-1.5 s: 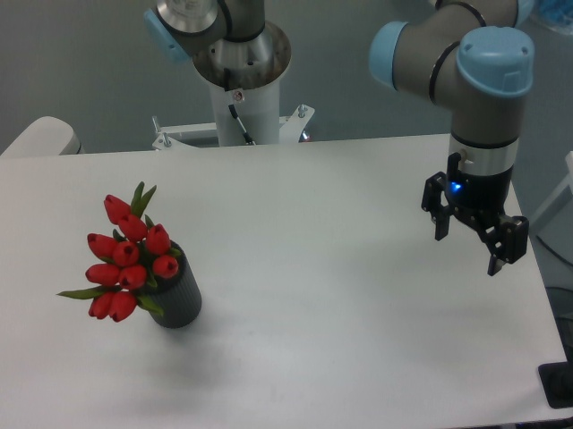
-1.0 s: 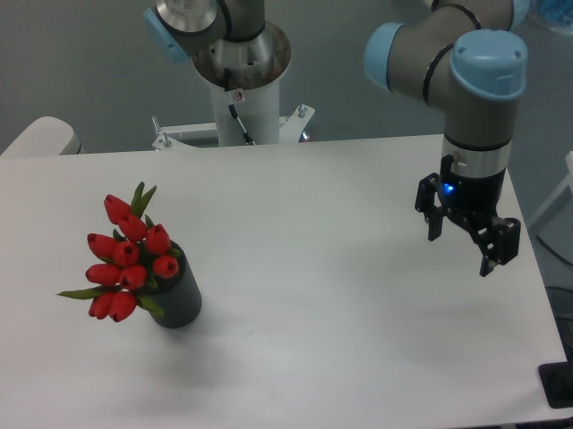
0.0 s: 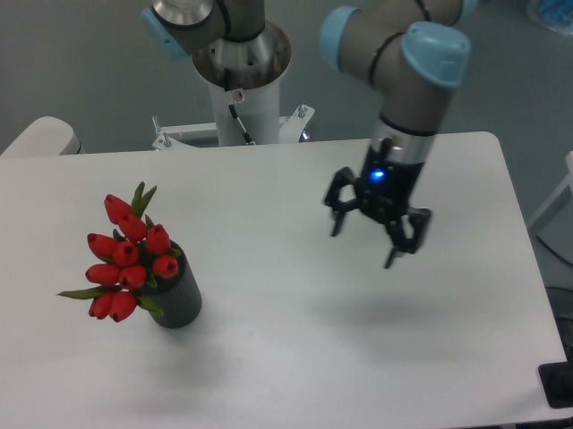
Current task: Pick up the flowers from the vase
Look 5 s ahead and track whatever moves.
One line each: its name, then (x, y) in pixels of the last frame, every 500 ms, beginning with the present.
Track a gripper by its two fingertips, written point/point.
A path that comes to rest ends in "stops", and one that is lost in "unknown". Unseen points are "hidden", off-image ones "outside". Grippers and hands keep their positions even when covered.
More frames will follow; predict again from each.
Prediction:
red tulip bouquet: (128, 262) (128, 262) (128, 262) (128, 262) (128, 262) (127, 262) (118, 263) (120, 262) (122, 262) (119, 262) (112, 261)
gripper: (387, 263)/(338, 234) (295, 260)/(247, 226) (226, 254)/(183, 216) (192, 267)/(156, 226) (176, 273)/(144, 230) (176, 273)/(141, 230) (157, 275)/(124, 231) (155, 281)/(120, 237) (159, 282)/(125, 238) (156, 285)/(122, 240) (145, 282)/(112, 237)

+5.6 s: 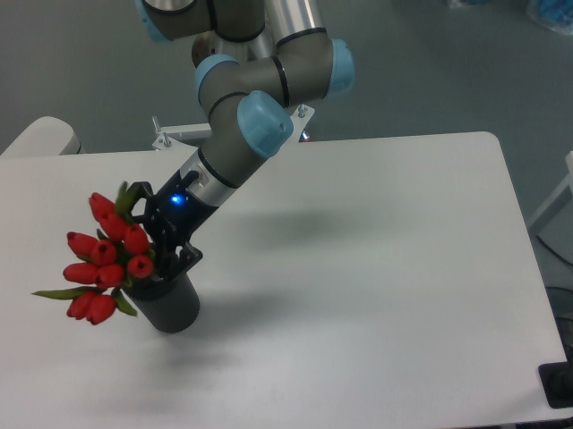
red tulip bouquet: (108, 260) (107, 261) (106, 263) (108, 265) (111, 262) (112, 256) (109, 245) (101, 230) (98, 221) (114, 201) (205, 191)
gripper: (142, 284)/(113, 244) (140, 282)/(118, 252) (137, 279)/(123, 258) (139, 277)/(128, 261) (145, 275)/(133, 260) (142, 267)/(129, 252) (138, 258)/(124, 242) (129, 247)/(113, 231) (125, 242)/(108, 225) (137, 224)/(117, 208) (211, 219)/(189, 204)

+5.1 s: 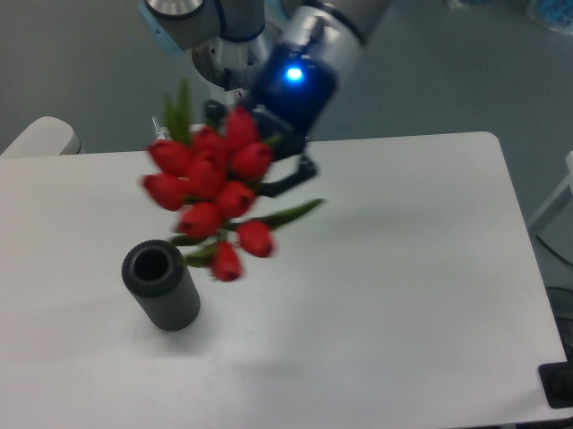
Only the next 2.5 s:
red tulip bouquet: (216, 190) (372, 219) (425, 244) (453, 257) (458, 258) (459, 256)
gripper: (228, 220)/(205, 205) (373, 245)/(349, 234) (429, 265)/(406, 256) (456, 278)/(434, 269) (454, 278)/(432, 269) (459, 275)/(436, 266)

